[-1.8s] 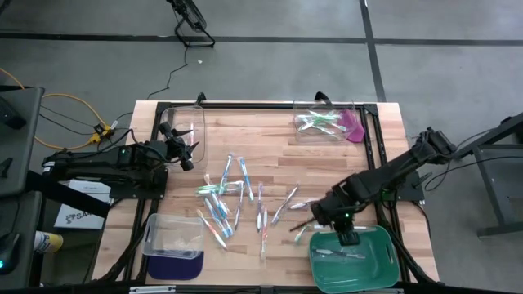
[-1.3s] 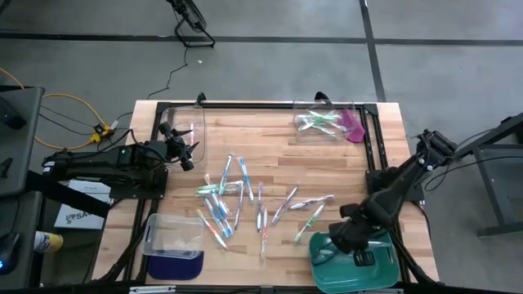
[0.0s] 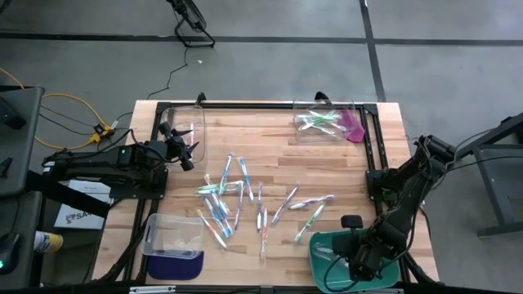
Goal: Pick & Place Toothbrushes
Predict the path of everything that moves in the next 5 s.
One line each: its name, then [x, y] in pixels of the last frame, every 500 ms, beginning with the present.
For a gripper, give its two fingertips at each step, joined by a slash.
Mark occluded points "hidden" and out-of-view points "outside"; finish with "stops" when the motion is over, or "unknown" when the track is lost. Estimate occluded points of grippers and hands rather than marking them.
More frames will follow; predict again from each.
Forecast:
purple and white toothbrush: [357, 265] [352, 264] [346, 263] [342, 262] stops
robot's right gripper: [341, 254]/[341, 251] [340, 253]/[341, 250] [336, 238]/[336, 235] [329, 221]/[329, 218] [332, 209]/[330, 201] [322, 209]/[319, 202] [324, 209]/[321, 202] [322, 209]/[319, 204] [320, 211]/[318, 206] [320, 211]/[319, 209] [324, 211]/[323, 210]

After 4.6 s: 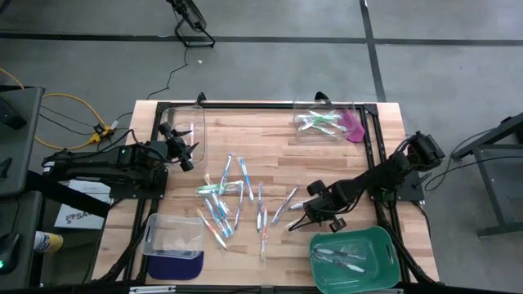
green and white toothbrush: [310, 217] [311, 217] [310, 207] [318, 176] [321, 150] [322, 134] [323, 121] stops
robot's right gripper: [320, 211]/[319, 209] [326, 210]/[325, 209] [327, 203]/[327, 203] [334, 172]/[334, 171] [340, 142]/[340, 141] [346, 125]/[347, 124] [341, 119]/[342, 117] [341, 118]/[342, 114] [339, 127]/[343, 121] [335, 138]/[338, 134] [322, 159]/[324, 155]

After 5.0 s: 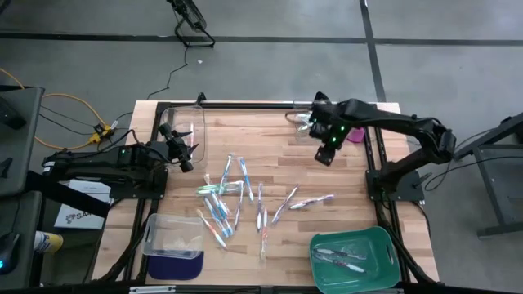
purple and white toothbrush: [311, 202] [311, 202] [311, 202] [311, 202] [311, 202] [311, 202] [311, 202] [312, 202] [313, 203] [315, 202] [331, 208]
robot's left gripper: [192, 133]/[198, 143] [192, 133]/[198, 143] [191, 131]/[196, 142] [189, 123]/[196, 133] [189, 120]/[197, 130] [191, 122]/[198, 132] [194, 129]/[199, 140] [195, 131]/[200, 142] stops
robot's right gripper: [322, 159]/[324, 155] [321, 187]/[321, 182] [321, 193]/[321, 187] [319, 188]/[319, 181] [314, 197]/[313, 186] [309, 203]/[308, 193] [306, 206]/[305, 196] [307, 205]/[306, 198] [306, 204]/[306, 204] [307, 204]/[307, 203] [324, 207]/[324, 206]

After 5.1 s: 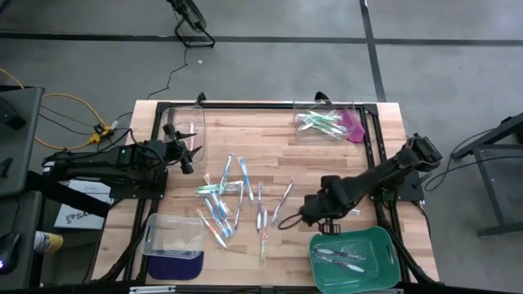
purple and white toothbrush: [335, 209] [351, 229] [349, 246] [343, 249] [339, 247] stops
robot's right gripper: [327, 208]/[327, 207] [339, 220]/[339, 219] [338, 239]/[338, 238] [341, 248]/[341, 247] [340, 250]/[341, 245] [326, 238]/[329, 232] [303, 210]/[305, 204] [292, 207]/[290, 197] [289, 195]/[286, 186] stops

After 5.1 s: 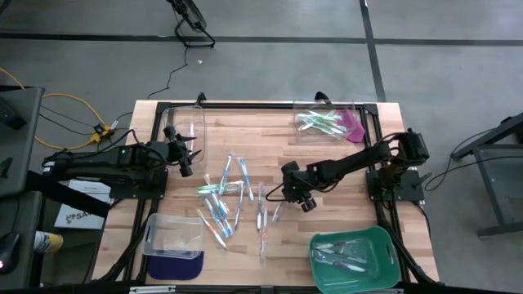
purple and white toothbrush: [283, 202] [282, 200] [279, 198] [277, 196] [274, 204] [275, 220] [286, 232] [304, 240] [326, 248] [343, 254] [341, 256]
purple and white toothbrush: [260, 207] [258, 207] [254, 202] [248, 194] stops
orange and white toothbrush: [264, 234] [263, 233] [258, 223] [250, 209] stops
robot's right gripper: [290, 196]/[286, 187] [290, 194]/[287, 188] [289, 191]/[289, 190] [289, 192]/[289, 192] [288, 201]/[288, 201] [289, 224]/[289, 224] [301, 231]/[301, 231] [328, 240]/[328, 240] [358, 259]/[358, 259] [365, 261]/[365, 260] [360, 259]/[360, 258]

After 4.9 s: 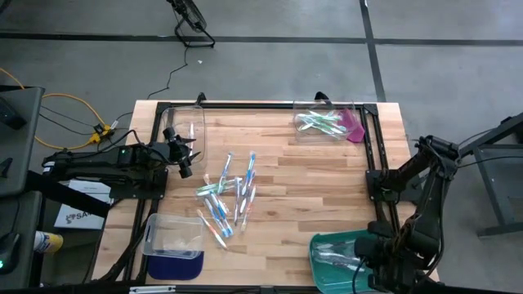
purple and white toothbrush: [247, 193] [247, 193] [247, 193] [247, 193] [247, 193] [247, 193] [247, 193] [249, 192] [256, 186] [256, 173] [265, 173]
orange and white toothbrush: [248, 207] [248, 207] [248, 207] [248, 207] [248, 207] [248, 207] [249, 207] [252, 207] [263, 207] stops
robot's right gripper: [362, 260]/[362, 260] [355, 256]/[357, 250] [321, 232]/[325, 223] [269, 201]/[273, 192] [251, 176]/[257, 171] [255, 171]/[262, 168] [251, 175]/[258, 171] [253, 173]/[255, 172] [253, 166]/[253, 166] [258, 161]/[259, 161] [270, 165]/[270, 165]

